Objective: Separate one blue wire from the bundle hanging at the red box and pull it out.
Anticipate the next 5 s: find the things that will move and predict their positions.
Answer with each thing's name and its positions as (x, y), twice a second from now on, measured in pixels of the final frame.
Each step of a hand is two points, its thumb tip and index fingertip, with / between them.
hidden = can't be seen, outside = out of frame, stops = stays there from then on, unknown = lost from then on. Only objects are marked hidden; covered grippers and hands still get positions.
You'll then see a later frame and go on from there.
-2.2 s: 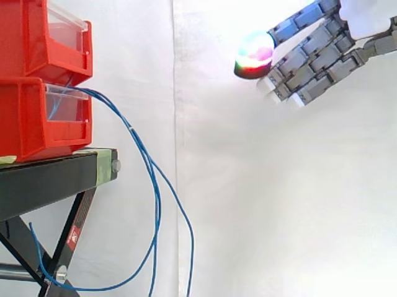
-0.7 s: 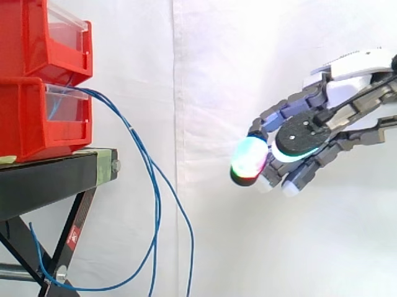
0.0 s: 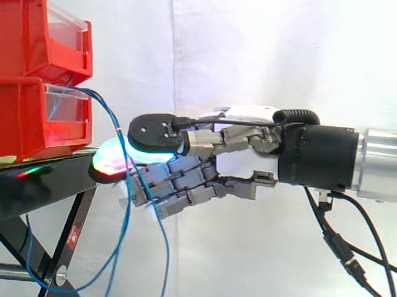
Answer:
blue wire: (129, 181) (136, 179) (144, 178) (143, 178) (147, 178) (149, 178) (148, 178) (147, 178) (146, 178) (148, 177) (152, 176)
blue wire with tape tag: (128, 209) (140, 208) (150, 207) (149, 207) (153, 207) (156, 207) (155, 207) (153, 208) (152, 208) (154, 208) (160, 207)
blue wire: (145, 184) (152, 183) (158, 182) (158, 182) (163, 182) (166, 183) (165, 183) (164, 183) (163, 183) (165, 182) (171, 180)
five-fingered robot hand: (136, 140)/(105, 161) (122, 131)/(90, 156) (114, 122)/(81, 150) (119, 115)/(87, 147) (131, 110)/(100, 144) (140, 107)/(110, 143) (137, 115)/(110, 151) (135, 118)/(109, 153) (133, 113)/(106, 147) (131, 113)/(105, 143) (129, 118)/(107, 141)

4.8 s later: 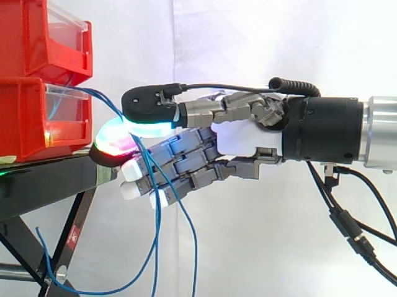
blue wire: (151, 177) (153, 176) (169, 166) (188, 160) (218, 167) (237, 166) (244, 161) (249, 158) (253, 155) (254, 157) (254, 161)
blue wire with tape tag: (160, 207) (161, 205) (176, 188) (195, 173) (232, 166) (245, 163) (245, 159) (246, 153) (247, 147) stops
blue wire: (169, 181) (174, 179) (190, 168) (209, 160) (237, 163) (247, 166) (249, 166) (253, 164) (258, 161) (262, 162) (266, 164)
five-fingered robot hand: (130, 118)/(107, 142) (129, 118)/(107, 140) (139, 102)/(118, 128) (148, 92)/(128, 120) (150, 99)/(132, 128) (152, 103)/(134, 134) (155, 98)/(138, 131) (160, 90)/(143, 125) (165, 81)/(149, 118) (165, 75)/(151, 117) (164, 69)/(151, 118)

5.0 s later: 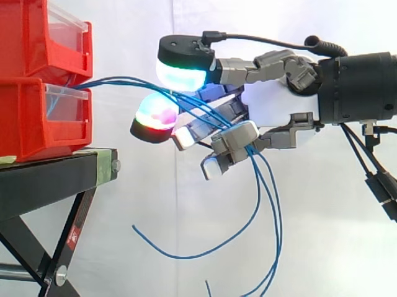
blue wire: (254, 161) (254, 161) (256, 160) (257, 159) (256, 160) (258, 159) (260, 158) (263, 155) (261, 156) (256, 159) (257, 157)
blue wire with tape tag: (248, 149) (248, 148) (248, 147) (247, 143) (245, 139) (246, 138) (246, 136) (245, 134) (244, 136) stops
five-fingered robot hand: (164, 69)/(151, 118) (164, 71)/(152, 117) (166, 78)/(154, 117) (172, 83)/(155, 113) (178, 85)/(157, 107) (172, 68)/(158, 106) (171, 69)/(159, 105) (175, 81)/(158, 106) (176, 81)/(157, 105) (172, 59)/(157, 105) (169, 59)/(157, 105)

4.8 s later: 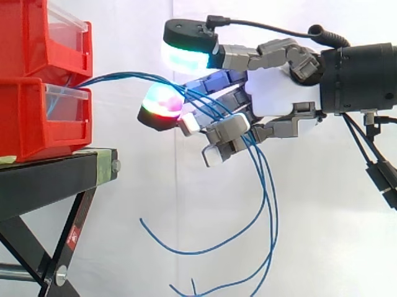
blue wire: (257, 157) (258, 157) (259, 157) (258, 157) (257, 158) (259, 158) (260, 158) (260, 158) (246, 158) (252, 157) (257, 157)
blue wire with tape tag: (243, 139) (244, 138) (241, 137) (240, 137) (241, 137) (241, 137) (241, 136) (240, 138) (254, 149) (256, 146) (259, 144)
five-fingered robot hand: (170, 54)/(157, 105) (169, 67)/(157, 105) (174, 81)/(156, 105) (174, 78)/(156, 104) (169, 62)/(156, 103) (167, 65)/(156, 103) (168, 68)/(156, 104) (169, 71)/(156, 103) (178, 87)/(154, 99) (169, 62)/(156, 100) (167, 65)/(156, 101)

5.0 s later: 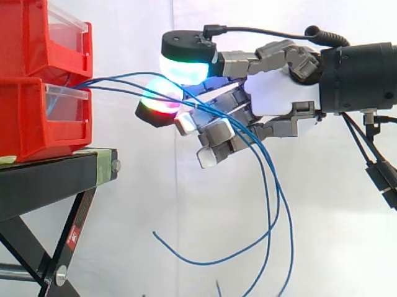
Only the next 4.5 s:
blue wire: (257, 157) (252, 157) (254, 146) (261, 133) (267, 131) (270, 149) (260, 160) (255, 154) stops
blue wire with tape tag: (259, 144) (260, 143) (207, 155) (159, 175) (123, 199) (123, 205) (128, 204) (97, 194) (95, 192) (100, 192)
blue wire: (270, 165) (272, 163) (212, 164) (168, 171) (157, 176) (158, 176) (158, 176) (140, 181) stops
five-fingered robot hand: (167, 65)/(156, 101) (167, 66)/(157, 100) (167, 51)/(158, 86) (175, 38)/(165, 74) (181, 38)/(171, 74) (202, 86)/(195, 119) (231, 134)/(227, 168) (272, 152)/(264, 186) (279, 156)/(270, 189) (278, 157)/(269, 189)

